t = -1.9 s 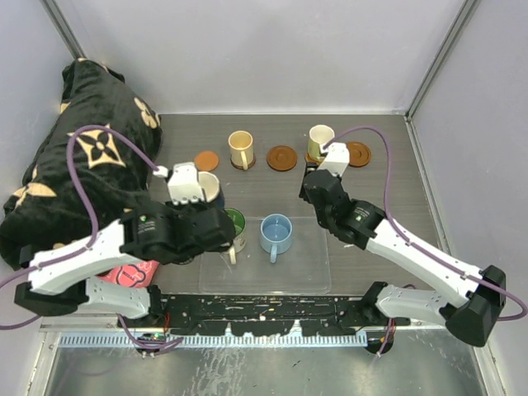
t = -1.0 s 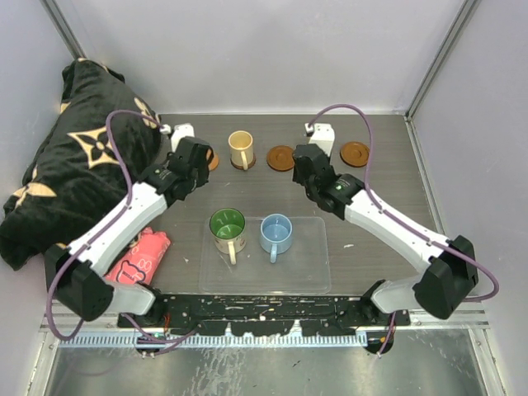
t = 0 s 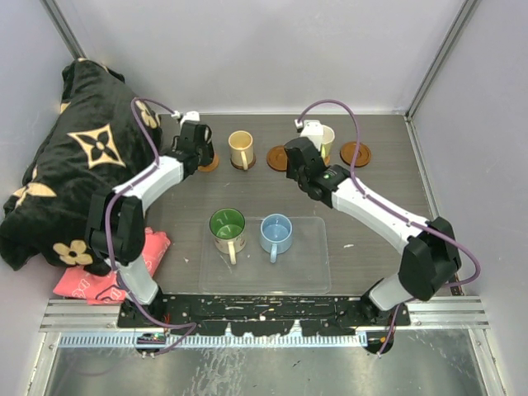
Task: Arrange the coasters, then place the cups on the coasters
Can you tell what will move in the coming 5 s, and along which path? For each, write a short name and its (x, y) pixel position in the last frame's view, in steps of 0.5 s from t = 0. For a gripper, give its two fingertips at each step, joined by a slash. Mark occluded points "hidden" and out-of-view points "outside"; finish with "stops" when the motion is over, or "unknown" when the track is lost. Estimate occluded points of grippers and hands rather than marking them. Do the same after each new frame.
robot's left gripper: (198, 156)/(202, 155) (200, 155)/(204, 155) (200, 156)/(204, 155) (200, 156)/(204, 155) (200, 157)/(204, 156) (197, 156)/(203, 155) (192, 155)/(202, 153) (185, 154)/(200, 151) (183, 159)/(199, 155) (178, 176)/(195, 172) (180, 180)/(197, 176)
robot's right gripper: (295, 165)/(307, 165) (295, 165)/(308, 165) (295, 163)/(307, 163) (295, 164)/(307, 164) (294, 164)/(306, 164) (293, 164)/(305, 164) (293, 166)/(305, 166) (294, 169)/(306, 170) (274, 221)/(286, 219) (268, 248)/(279, 247) (268, 253)/(279, 254)

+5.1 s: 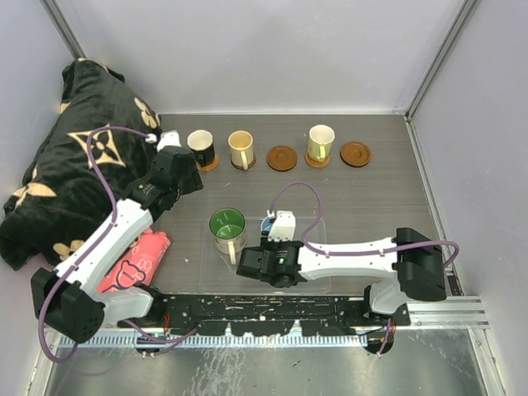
light blue mug: (276, 235) (276, 235) (276, 235) (276, 233) (281, 229) (303, 215) (341, 194) (353, 178) (356, 162) (359, 152) (358, 146)
robot's right gripper: (268, 252)/(279, 253) (272, 246)/(282, 247) (272, 247)/(280, 247) (274, 246)/(279, 246) (278, 245)/(284, 245) (293, 233)/(299, 234) (339, 211)/(345, 213) (354, 189)/(360, 190) (356, 172)/(361, 173) (358, 165)/(363, 166) (357, 160)/(361, 161)

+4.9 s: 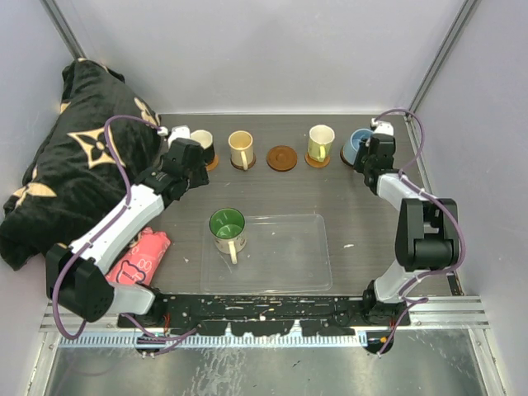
robot's left gripper: (185, 178)/(202, 175) (186, 178)/(203, 175) (186, 179)/(203, 176) (187, 179)/(204, 176) (187, 179)/(204, 176) (187, 179)/(204, 176) (187, 179)/(204, 176) (187, 179)/(204, 176) (186, 179)/(204, 176) (186, 182)/(203, 178) (186, 209)/(204, 205)
robot's right gripper: (357, 160)/(362, 160) (357, 152)/(362, 152) (357, 155)/(362, 155) (356, 157)/(361, 158) (355, 157)/(360, 158) (355, 157)/(360, 158) (355, 154)/(361, 155) (354, 153)/(363, 154) (353, 154)/(362, 156) (350, 158)/(362, 161) (323, 182)/(335, 183)

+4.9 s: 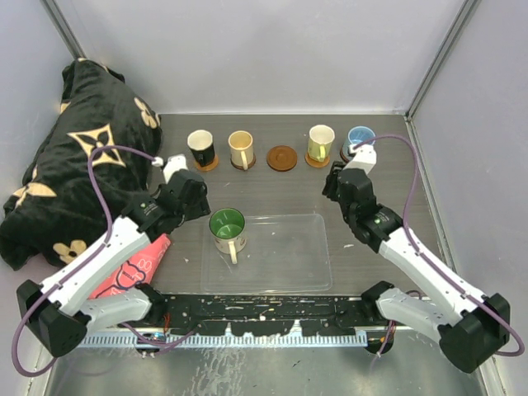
cream mug with green interior: (229, 232) (229, 232) (229, 232) (227, 232) (228, 232) (231, 231) (232, 230) (232, 229) (233, 228) (241, 228) (248, 224)
robot's left gripper: (188, 208)/(205, 203) (173, 210)/(194, 205) (157, 207)/(178, 199) stops
robot's right gripper: (328, 177)/(340, 179) (265, 227)/(276, 223) (233, 251)/(244, 245) (221, 253)/(232, 248) (223, 250)/(231, 247) (240, 250)/(247, 247) (241, 249)/(249, 245) (241, 247)/(246, 245) (241, 245)/(245, 243) (247, 241)/(252, 239) (254, 239)/(258, 237)

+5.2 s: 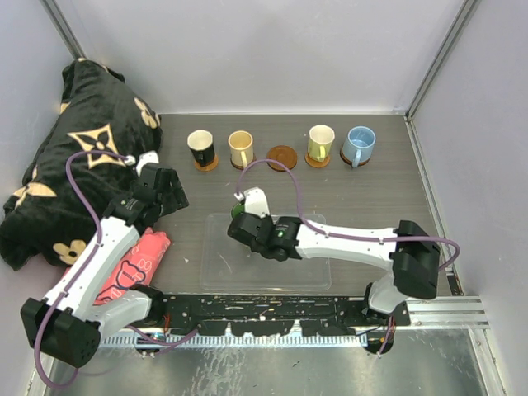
cream mug with green interior: (249, 222) (274, 195) (288, 172) (285, 168) (283, 155) (283, 153) (283, 150) stops
robot's right gripper: (255, 236)/(260, 234) (273, 210)/(278, 209) (287, 188)/(292, 187) (285, 180)/(289, 179) (282, 168)/(287, 168) (282, 162)/(287, 162) stops

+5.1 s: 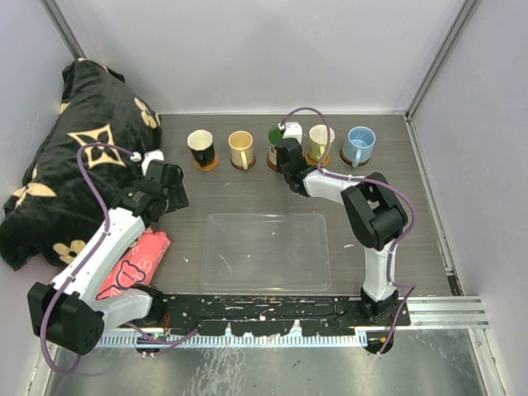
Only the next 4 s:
robot's right gripper: (281, 158)/(286, 158) (280, 159)/(284, 159) (279, 159)/(283, 159) (279, 160)/(283, 159) (277, 156)/(285, 156) (277, 157)/(288, 157) (275, 164)/(288, 163) (283, 151)/(313, 152) (297, 159)/(329, 160)

